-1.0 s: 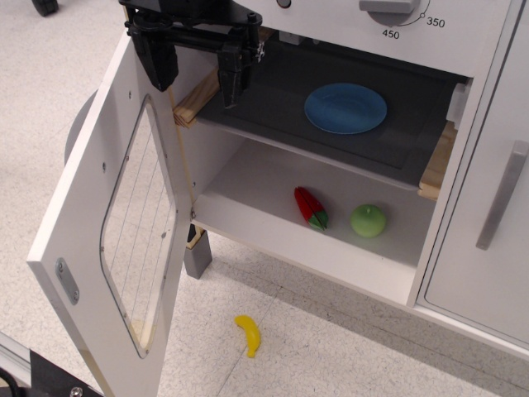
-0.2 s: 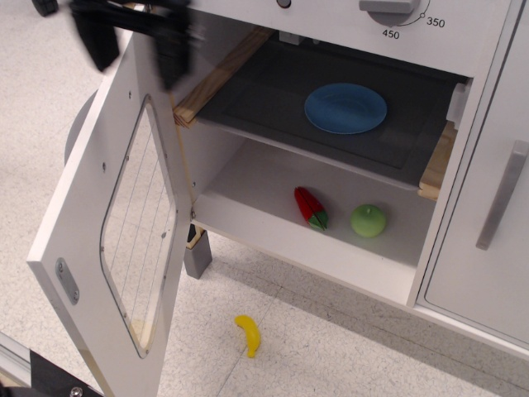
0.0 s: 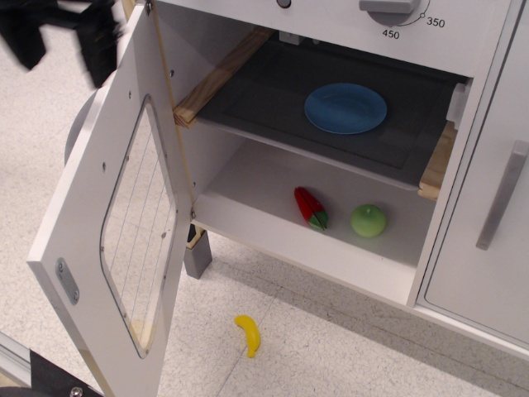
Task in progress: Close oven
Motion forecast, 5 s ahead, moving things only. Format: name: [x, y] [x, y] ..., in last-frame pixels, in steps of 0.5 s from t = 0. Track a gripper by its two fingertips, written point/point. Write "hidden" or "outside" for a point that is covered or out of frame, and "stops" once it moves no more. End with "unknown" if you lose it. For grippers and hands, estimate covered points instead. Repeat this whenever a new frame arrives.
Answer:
white oven door with window and grey handle: [123, 229] [123, 229] [131, 232] [208, 217] [262, 194] [271, 188] [271, 188] [271, 188] [283, 176] [290, 167] [296, 157]
black two-finger gripper: [30, 68]/[98, 86] [55, 109]/[126, 116] [93, 127]/[172, 131] [177, 135]/[248, 124] [252, 129]/[320, 115] [263, 118]/[339, 108] [226, 172]/[301, 181] [229, 218]/[298, 237] [279, 201]/[341, 221] [297, 192]/[356, 211] [315, 183]/[371, 202]

